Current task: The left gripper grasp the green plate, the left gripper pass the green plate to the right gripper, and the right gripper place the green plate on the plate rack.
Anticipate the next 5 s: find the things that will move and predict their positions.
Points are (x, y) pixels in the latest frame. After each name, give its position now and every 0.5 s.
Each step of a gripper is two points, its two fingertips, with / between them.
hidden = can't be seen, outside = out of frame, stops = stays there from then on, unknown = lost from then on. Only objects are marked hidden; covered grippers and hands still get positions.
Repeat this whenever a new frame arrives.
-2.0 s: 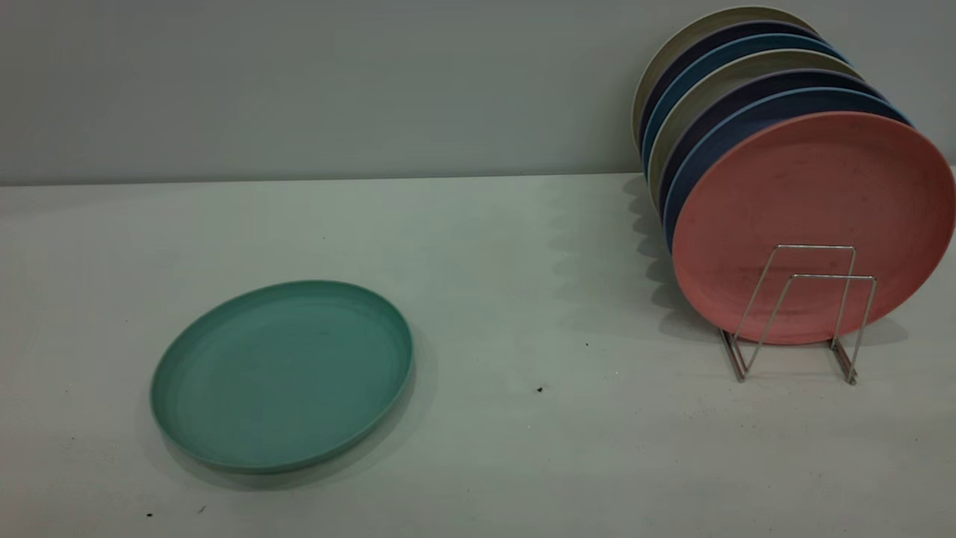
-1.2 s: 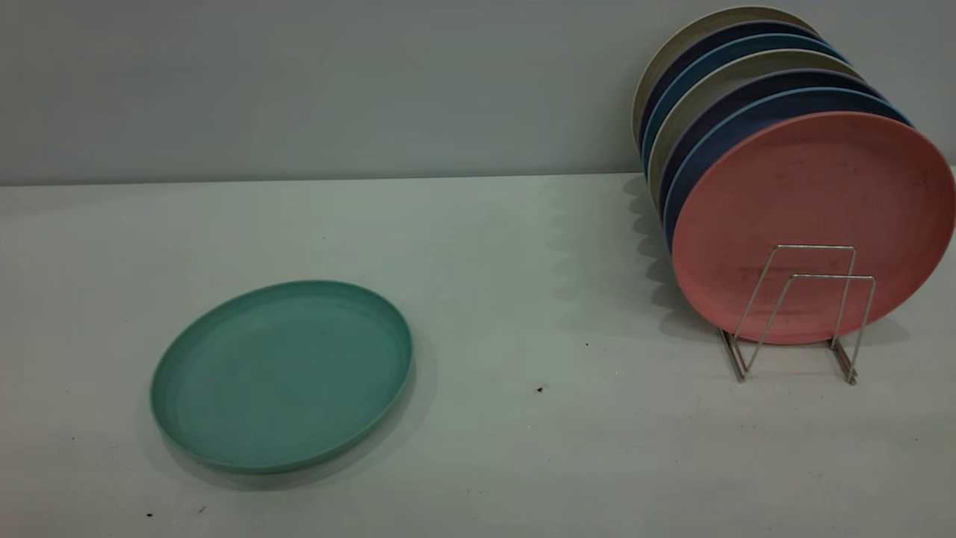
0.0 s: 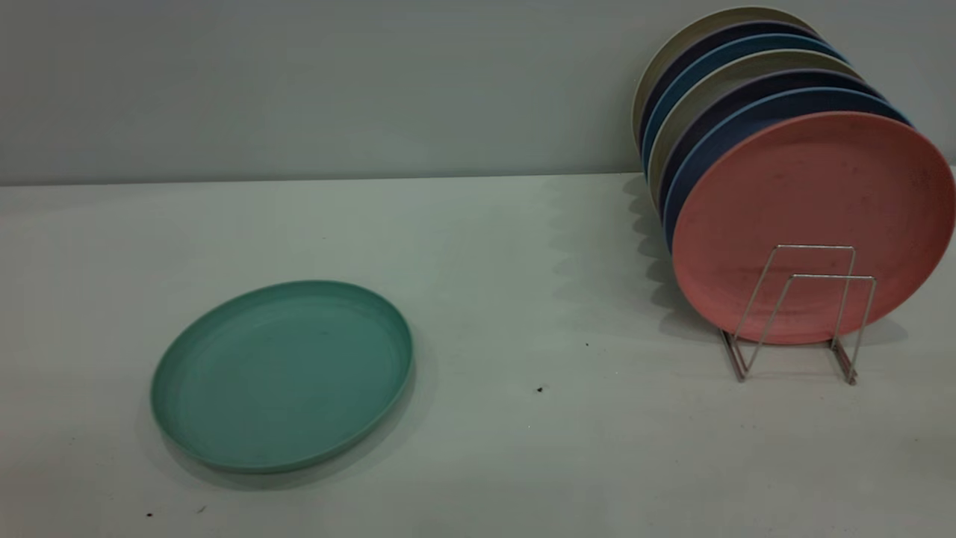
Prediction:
green plate: (282, 375) (282, 375) (282, 375) (282, 375) (282, 375) (290, 390) (310, 415) (354, 349) (435, 336) (493, 332) (536, 319)
robot's left gripper: outside outside outside outside/(69, 327) (114, 383)/(171, 378) (182, 395)/(215, 389) (207, 396)/(210, 395) (260, 298)/(261, 298) (349, 274)/(350, 274) (419, 277)/(419, 277) (442, 232)/(443, 232)
robot's right gripper: outside outside (795, 25)/(845, 49) (564, 149)/(628, 156) (559, 138)/(625, 149) (556, 124)/(623, 141) (576, 106)/(644, 125) (667, 153)/(723, 168) (607, 160)/(653, 176) (618, 191)/(661, 199) (620, 220)/(663, 226)

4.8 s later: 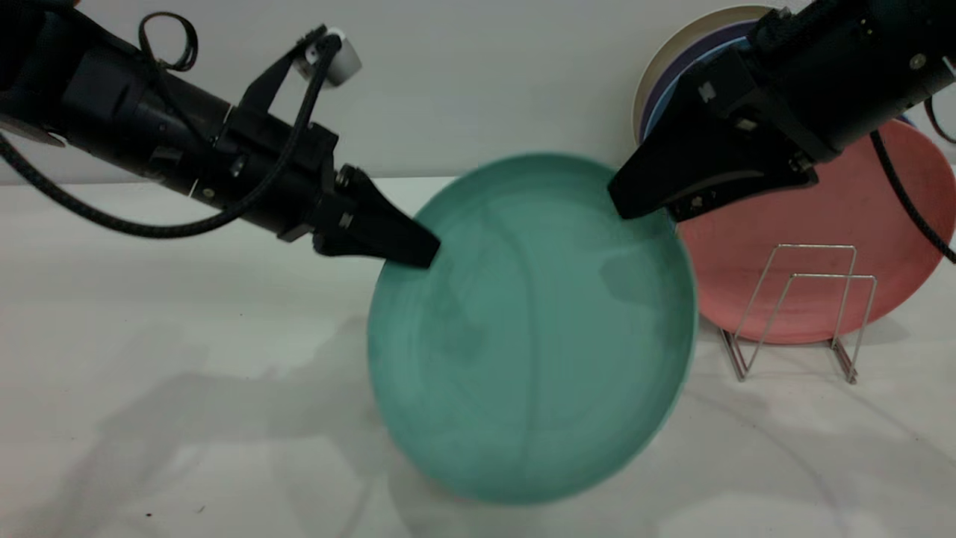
green plate: (532, 329) (544, 299) (557, 269) (575, 245) (667, 203) (761, 145) (813, 133) (817, 174) (804, 214) (792, 251) (819, 260)
robot's left gripper: (433, 251)/(434, 252) (450, 221)/(451, 221) (445, 209)/(460, 215) (362, 156)/(392, 157) (291, 103)/(317, 100) (291, 106)/(316, 102) (291, 107)/(317, 101) (290, 108)/(317, 101) (290, 108)/(317, 101) (290, 109)/(317, 102) (282, 76)/(308, 69)
robot's right gripper: (622, 201)/(665, 207) (625, 228)/(655, 233) (638, 214)/(644, 214) (649, 178)/(655, 176) (707, 142)/(709, 133) (782, 50)/(781, 37) (875, 38)/(875, 26) (856, 98)/(856, 86) (834, 152)/(834, 140) (818, 166)/(824, 120) (835, 51)/outside

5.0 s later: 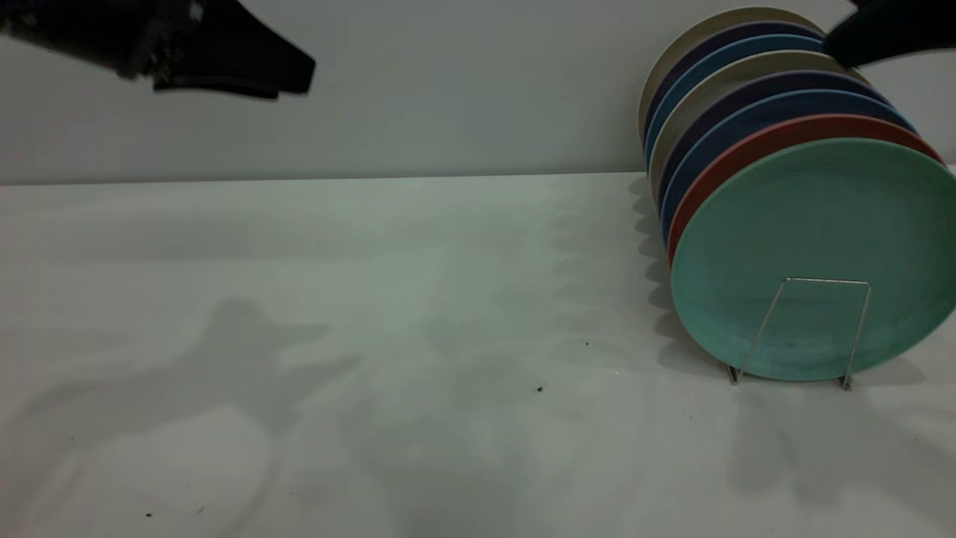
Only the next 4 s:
robot's left gripper: (282, 76)/(308, 69) outside outside outside outside outside outside outside outside
robot's right gripper: (835, 51)/outside outside outside outside outside outside outside stops

